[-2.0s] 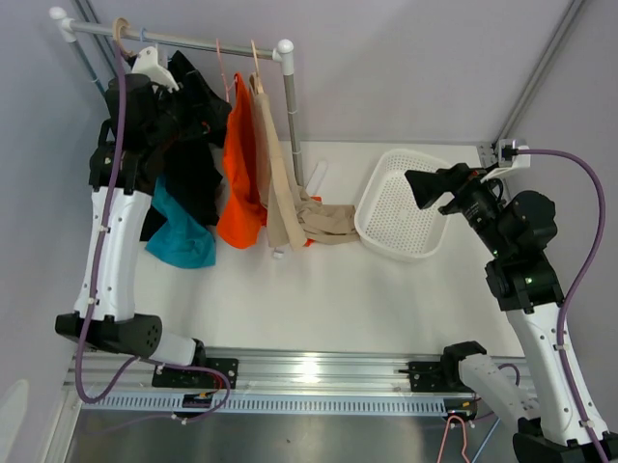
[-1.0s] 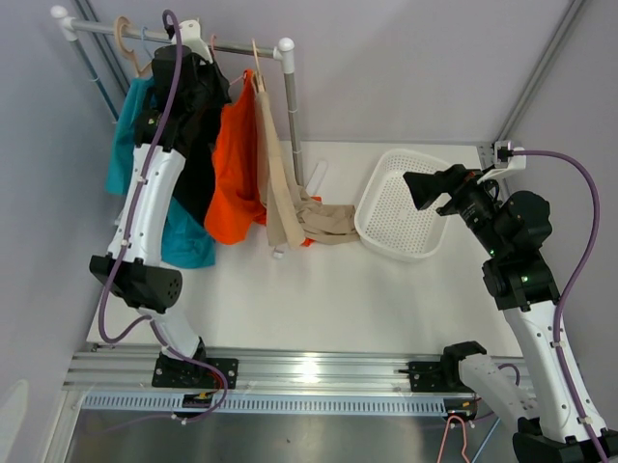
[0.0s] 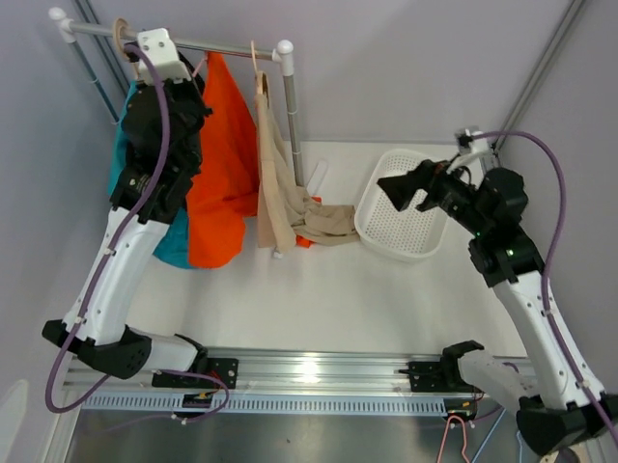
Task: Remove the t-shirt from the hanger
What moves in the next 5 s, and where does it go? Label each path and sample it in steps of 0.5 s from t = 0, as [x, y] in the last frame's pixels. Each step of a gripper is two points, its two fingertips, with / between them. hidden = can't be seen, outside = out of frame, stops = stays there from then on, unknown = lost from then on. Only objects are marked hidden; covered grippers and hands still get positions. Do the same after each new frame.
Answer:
orange t-shirt: [222, 171] [230, 211] [229, 232] [229, 229] [238, 242] [252, 250] [254, 264] [266, 261] [334, 238] [392, 208] [416, 201]
pink wire hanger: [201, 121] hidden hidden hidden [207, 174] [163, 241] [135, 263] [139, 217] [180, 168] [207, 130] [219, 109]
beige t-shirt: [289, 188] [282, 177] [283, 171] [287, 170] [288, 173] [286, 172] [286, 170] [288, 171] [289, 171] [293, 175] [294, 188]
light wooden hanger: [264, 121] [264, 118] [272, 115] [274, 114] [276, 114] [275, 114] [275, 114] [273, 114] [275, 114] [275, 115] [271, 118]
robot's left gripper: [184, 75]/[184, 75] [165, 103]/[165, 103] [180, 118]/[180, 118] [200, 125]/[200, 125] [198, 107]/[198, 107] [169, 193]/[169, 193] [121, 222]/[121, 222] [144, 153]/[144, 153] [191, 128]/[191, 128] [205, 91]/[205, 91] [217, 68]/[217, 68]
robot's right gripper: [379, 179]/[407, 172] [286, 245]/[295, 212] [239, 280]/[242, 242] [213, 266]/[213, 266] [220, 336]/[220, 336] [244, 259]/[244, 259] [234, 265]/[256, 248] [255, 265]/[256, 265] [309, 272]/[311, 271] [425, 117]/[427, 118] [438, 168]/[444, 170]

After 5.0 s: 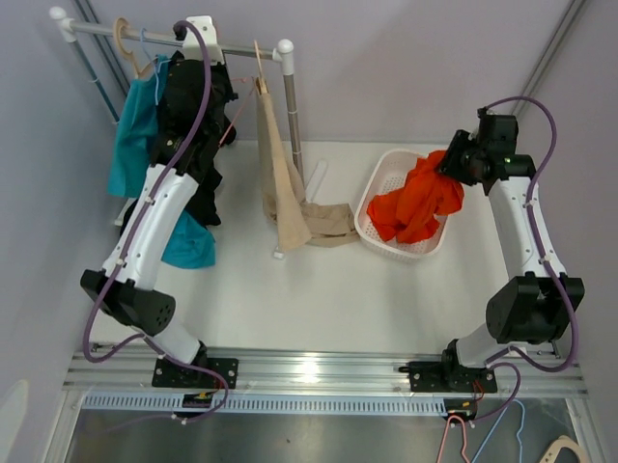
orange t-shirt: [417, 201] [408, 216] stops
pink wire hanger: [220, 108] [214, 98] [207, 112] [204, 110] [204, 108] [205, 108] [212, 108] [210, 108] hidden hidden [214, 107]
beige t-shirt: [294, 189] [294, 187] [292, 176] [293, 177] [294, 178] [294, 179] [292, 182] [287, 178] [271, 167] [273, 166] [277, 164]
light wooden hanger: [270, 118] [271, 116] [275, 116] [277, 116] [278, 116] [278, 116] [269, 116] [261, 113] [238, 103] [243, 103] [250, 103]
robot's left gripper: [218, 66]/[218, 66] [207, 51]/[207, 51] [192, 72]/[230, 68] [180, 82]/[224, 73] [250, 88]/[290, 83] [248, 85]/[281, 79] [251, 81]/[264, 78] [253, 78]/[255, 77] [233, 66]/[235, 66] [237, 67]/[239, 66] [247, 70]/[250, 69]
robot's right gripper: [436, 168]/[449, 173] [423, 159]/[453, 171] [417, 159]/[446, 170] [410, 161]/[438, 170] [407, 161]/[436, 170] [407, 161]/[436, 170] [407, 162]/[436, 171] [403, 163]/[431, 171] [359, 175]/[382, 166] [266, 214]/[281, 190] [234, 213]/[253, 189]

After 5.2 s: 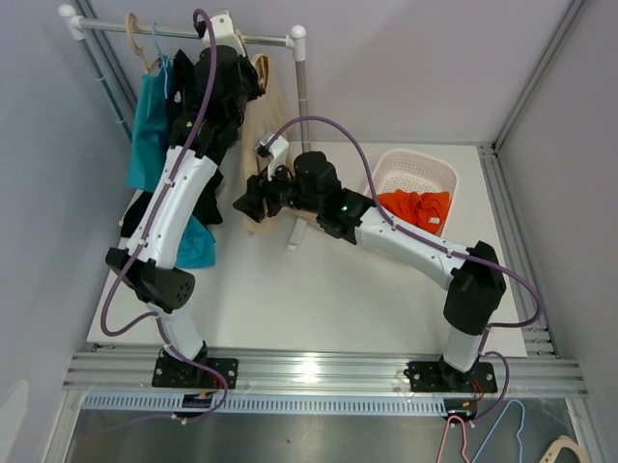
beige t-shirt: [278, 162] [273, 195] [270, 216] [270, 216] [270, 216] [270, 216] [270, 216] [271, 215] [272, 214] stops
light wooden hanger: [251, 102] [259, 157] [268, 197] [268, 203] [268, 203] [268, 203] [268, 203] [269, 202] [271, 199] [273, 196] [271, 190]
robot's left gripper: [248, 71]/[252, 70] [239, 68]/[263, 63] [248, 110]/[275, 109] [261, 162]/[277, 168] [281, 186]/[300, 201] [281, 202]/[296, 216] [285, 212]/[296, 224] [283, 201]/[292, 210] [284, 191]/[292, 199] [292, 187]/[292, 188] [289, 181]/[289, 181]
robot's right gripper: [234, 204]/[248, 190] [240, 197]/[247, 191] [265, 211]/[285, 202] [320, 199]/[342, 198] [347, 197]/[370, 199] [353, 202]/[376, 204] stops

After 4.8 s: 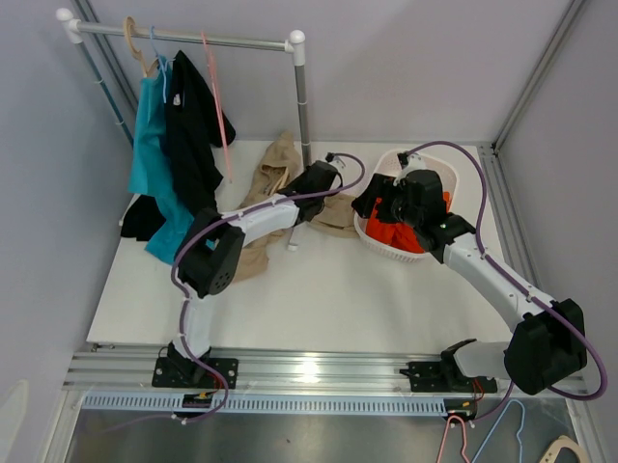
beige t-shirt: [273, 212] [279, 214] [280, 211] [282, 214] [288, 212] [288, 216] [284, 220] [285, 236] [286, 243] [288, 232] [286, 233]
light wooden hanger: [273, 195] [267, 181] [263, 162] [265, 162] [274, 160] [265, 169] [263, 169] [260, 173] [253, 190] [232, 255] [212, 239]
robot's left gripper: [293, 186]/[293, 186] [276, 155]/[276, 155] [259, 114]/[259, 114] [259, 131]/[259, 131] [262, 138]/[262, 138] [265, 137]/[265, 137] [265, 134]/[265, 134] [266, 125]/[266, 125] [266, 131]/[266, 131] [244, 192]/[244, 192] [204, 164]/[204, 164]
robot's right gripper: [354, 203]/[376, 206] [340, 209]/[362, 208] [289, 242]/[311, 222] [246, 237]/[250, 232] [252, 247]/[252, 247] [241, 278]/[252, 265] [248, 276]/[248, 276] [256, 313]/[256, 313] [269, 336]/[269, 336] [285, 236]/[285, 236] [262, 237]/[288, 228]

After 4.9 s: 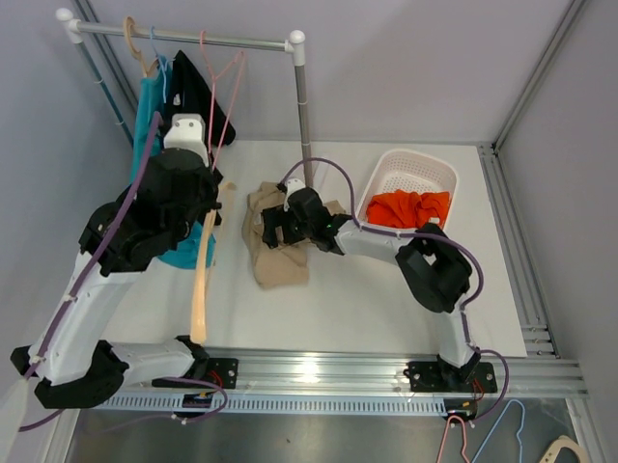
beige t-shirt: [286, 233] [284, 233] [307, 246] [409, 154] [425, 205] [408, 224] stops
light wooden hanger: [208, 251] [228, 195] [245, 164] [253, 146] [254, 140] [254, 140] [254, 140] [256, 142] [256, 144] [255, 131] [245, 114]
robot's left gripper: [208, 180]/[208, 180] [216, 125]/[216, 125] [246, 101]/[246, 101] [249, 78]/[249, 78] [254, 74]/[254, 74] [255, 74]/[255, 74] [255, 74]/[255, 74] [255, 79]/[255, 79] [251, 81]/[251, 81] [251, 79]/[251, 79] [218, 76]/[263, 73]
robot's right gripper: [265, 238]/[291, 229] [270, 235]/[278, 232] [296, 275]/[296, 275] [439, 110]/[439, 110] [413, 181]/[413, 181] [392, 182]/[421, 191] [317, 165]/[335, 153] [276, 174]/[283, 167] [245, 178]/[249, 172] [243, 177]/[243, 177] [234, 160]/[234, 160]

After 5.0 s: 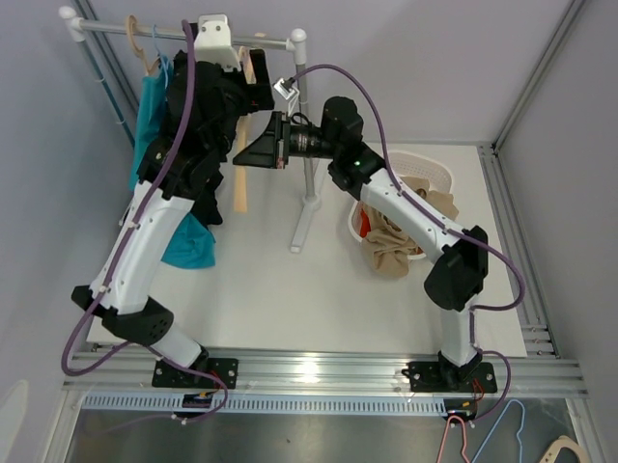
pink wire hanger: hidden [215, 106] [221, 99] [223, 100] stops
light wooden hanger: [245, 114] [252, 98] [258, 91] [259, 89] [260, 88] [266, 88] [265, 95] stops
black t-shirt: [188, 148] [188, 148] [190, 146] [190, 146] [192, 144] [193, 143] [193, 143] [194, 141] [198, 142] [200, 143] [205, 153]
robot's left gripper: [218, 76]/[263, 73] [146, 84]/[194, 69] [139, 106]/[185, 87] [145, 94]/[187, 75] [146, 80]/[184, 61] [148, 78]/[186, 60] [149, 68]/[187, 53] [168, 79]/[189, 70] [180, 74]/[180, 74] [185, 72]/[185, 72] [178, 60]/[178, 60]
robot's right gripper: [234, 160]/[234, 160] [239, 139]/[239, 139] [243, 124]/[243, 124] [242, 121]/[242, 121] [239, 117]/[239, 117] [236, 114]/[244, 126] [252, 126]/[266, 139] [291, 153]/[311, 158] [345, 162]/[364, 167] [354, 177]/[373, 181] [354, 185]/[373, 189]

